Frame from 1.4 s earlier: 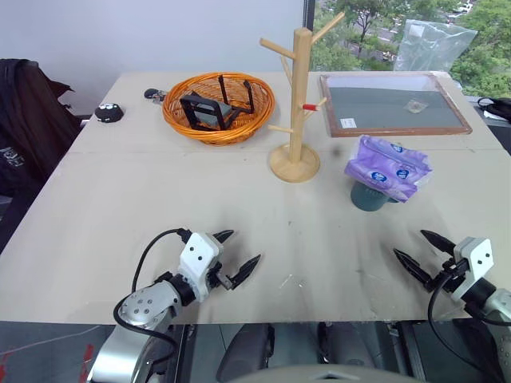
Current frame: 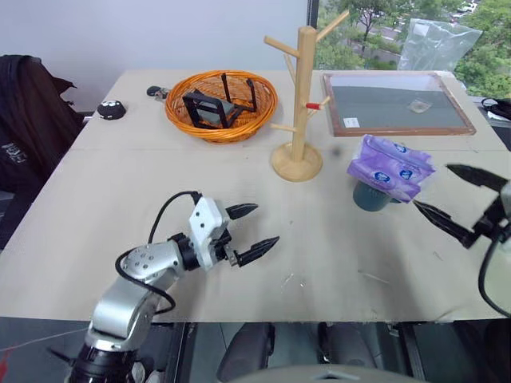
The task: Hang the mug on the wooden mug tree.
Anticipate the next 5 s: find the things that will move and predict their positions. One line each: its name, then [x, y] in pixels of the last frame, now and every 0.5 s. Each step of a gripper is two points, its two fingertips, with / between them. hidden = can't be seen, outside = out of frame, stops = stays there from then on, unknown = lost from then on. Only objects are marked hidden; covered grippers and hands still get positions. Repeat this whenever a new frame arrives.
purple tissue pack: [390, 168] [394, 167] [406, 164] [432, 166] [440, 167] stops
teal mug with yellow interior: [378, 184] [378, 184] [378, 184] [378, 184] [378, 184] [379, 183] [369, 177] [339, 148] [313, 131] [303, 129] [309, 135]
left gripper: [258, 205]/[279, 237] [278, 187]/[297, 226] [288, 181]/[306, 224] [306, 183]/[320, 229] [307, 184]/[321, 229] [305, 184]/[320, 227] [289, 174]/[308, 214] [251, 154]/[279, 183] [226, 140]/[259, 163] [226, 140]/[261, 164] [232, 143]/[265, 167]
right gripper: [446, 166]/[413, 200] [400, 163]/[385, 181] [399, 170]/[397, 173] [461, 194]/[459, 197] [430, 196]/[416, 203] [407, 190]/[395, 196] [389, 172]/[384, 177] [357, 128]/[354, 134] [328, 102]/[326, 108] [315, 100]/[313, 106] [330, 81]/[315, 112]

